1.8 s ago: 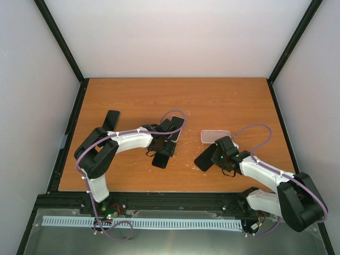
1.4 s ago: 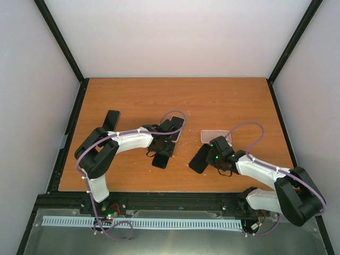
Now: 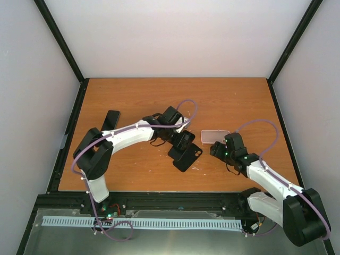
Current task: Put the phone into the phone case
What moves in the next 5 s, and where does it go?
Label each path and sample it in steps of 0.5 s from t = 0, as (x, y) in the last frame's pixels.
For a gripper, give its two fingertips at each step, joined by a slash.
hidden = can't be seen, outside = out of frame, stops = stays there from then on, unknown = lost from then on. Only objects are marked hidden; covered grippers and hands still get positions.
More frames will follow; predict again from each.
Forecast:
black phone: (181, 145) (190, 148) (194, 157) (193, 157) (192, 158) (190, 160) (193, 163) (190, 163) (188, 164) stops
robot's left gripper: (179, 139)/(190, 145) (189, 142)/(197, 149) (190, 148)/(196, 153) (182, 145)/(190, 150) (177, 153)/(184, 156) (177, 158)/(183, 159) (179, 162)/(186, 163) (178, 160)/(184, 161) (179, 163)/(185, 164) (176, 167)/(182, 167) (177, 170)/(183, 170)
robot's right gripper: (212, 147)/(224, 154) (212, 148)/(224, 155) (210, 148)/(222, 155) (209, 154)/(214, 158) (205, 152)/(206, 152) (199, 148)/(206, 151) (203, 156)/(209, 160) (196, 156)/(200, 158) (194, 154)/(195, 155) (197, 156)/(198, 157) (194, 154)/(195, 155)

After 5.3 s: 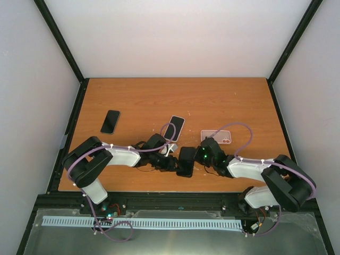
black phone: (186, 162) (187, 162) (187, 163) (179, 161) (175, 160) (171, 159) (170, 159) (170, 157) (170, 150) (169, 144) (169, 142)
black phone case: (186, 161) (187, 162) (187, 163) (179, 161) (175, 160) (171, 159) (170, 159) (170, 157) (170, 150) (169, 144) (169, 142)
robot's left gripper: (177, 170)/(183, 170) (177, 164)/(184, 165) (171, 156)/(177, 155) (169, 161)/(173, 160) (169, 163)/(173, 161) (167, 163)/(171, 162) (164, 165)/(169, 164) (164, 165)/(168, 164) (162, 163)/(169, 161) (157, 141)/(162, 141) (162, 142)/(162, 143)
robot's right gripper: (191, 153)/(193, 154) (189, 152)/(199, 155) (190, 157)/(201, 161) (177, 152)/(187, 157) (173, 150)/(181, 155) (168, 147)/(175, 153) (167, 155)/(172, 158) (171, 158)/(173, 159) (173, 157)/(175, 158) (176, 144)/(177, 144) (172, 142)/(172, 141)

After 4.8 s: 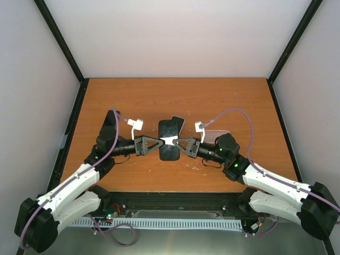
black phone: (169, 140) (168, 147) (168, 154) (168, 157) (169, 154) (168, 147) (167, 139) (167, 138) (168, 145) (168, 158) (167, 160)
black phone case: (169, 140) (168, 147) (168, 154) (168, 157) (169, 154) (168, 147) (167, 139) (167, 138) (168, 145) (168, 158) (167, 160)
robot's left gripper: (161, 141)/(162, 142) (162, 147)/(162, 147) (161, 154)/(161, 155) (161, 156)/(161, 156) (163, 152)/(163, 153) (162, 142)/(162, 143) (161, 136)/(161, 136) (160, 137)/(161, 137) (161, 143)/(162, 143) (163, 158)/(163, 157) (162, 160)/(164, 159)
robot's right gripper: (173, 141)/(174, 141) (170, 141)/(174, 139) (171, 137)/(175, 134) (172, 141)/(176, 138) (176, 137)/(178, 137) (172, 145)/(181, 144) (173, 148)/(176, 148) (174, 150)/(175, 150) (178, 148)/(189, 151) (183, 149)/(198, 153) (183, 149)/(199, 153)

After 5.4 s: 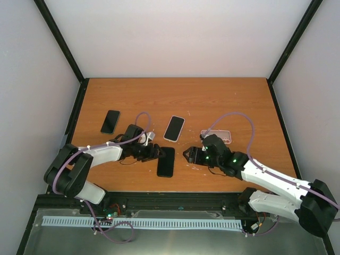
pink phone case: (216, 137) (216, 137) (216, 137) (216, 137) (216, 137) (216, 137) (216, 137) (212, 138) (206, 147) (201, 156) (198, 159)
robot's left gripper: (157, 157)/(165, 155) (145, 142)/(158, 137) (118, 123)/(133, 115) (107, 122)/(123, 115) (102, 115)/(119, 111) (102, 119)/(119, 116) (103, 119)/(119, 117) (105, 118)/(121, 115) (105, 116)/(121, 112) (103, 119)/(119, 117) (103, 121)/(120, 120)
robot's right gripper: (184, 153)/(195, 155) (177, 156)/(177, 156) (170, 151)/(171, 151) (172, 150)/(175, 150) (185, 136)/(202, 140) (210, 136)/(218, 142) (214, 138)/(219, 143) (217, 142)/(218, 143) (217, 147)/(217, 147) (207, 157)/(207, 157) (203, 156)/(206, 156)

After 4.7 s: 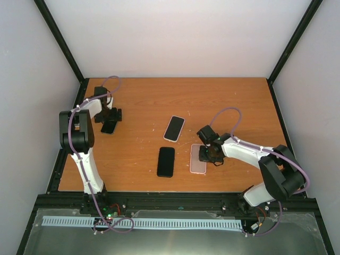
dark phone with blue-grey edge: (110, 122) (111, 122) (113, 123) (113, 123) (113, 124) (118, 125) (127, 125) (145, 128) (164, 132) (167, 135) (170, 137)
robot's left gripper: (103, 120)/(120, 119) (104, 122)/(120, 121) (106, 126)/(121, 124) (104, 125)/(119, 123) (106, 124)/(119, 122) (111, 126)/(124, 124) (120, 125)/(132, 122) (137, 125)/(149, 124) (159, 131)/(170, 132) (167, 136)/(178, 138) (168, 136)/(179, 138)
robot's right gripper: (206, 158)/(206, 158) (198, 154)/(209, 155) (195, 147)/(210, 149) (196, 146)/(211, 148) (199, 149)/(213, 151) (197, 159)/(209, 162) (192, 157)/(201, 160) (195, 141)/(199, 143) (183, 131)/(188, 134) (180, 130)/(184, 133) (177, 131)/(180, 133)

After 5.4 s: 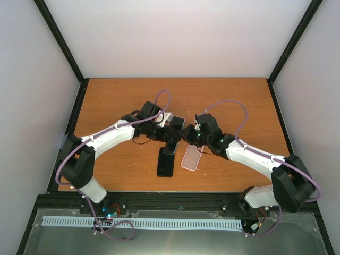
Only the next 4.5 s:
dark phone with blue-grey edge: (173, 139) (183, 149) (192, 156) (194, 156) (194, 156) stops
robot's left gripper: (169, 138)/(180, 140) (170, 133)/(184, 135) (174, 136)/(185, 137) (177, 142)/(186, 143) (180, 150)/(187, 150) (183, 155)/(190, 155) (184, 156)/(191, 156) (185, 157)/(192, 157) stops
robot's right gripper: (178, 133)/(179, 134) (187, 143)/(188, 144) (198, 150)/(199, 151) (199, 150)/(200, 151) (199, 149)/(200, 150) stops

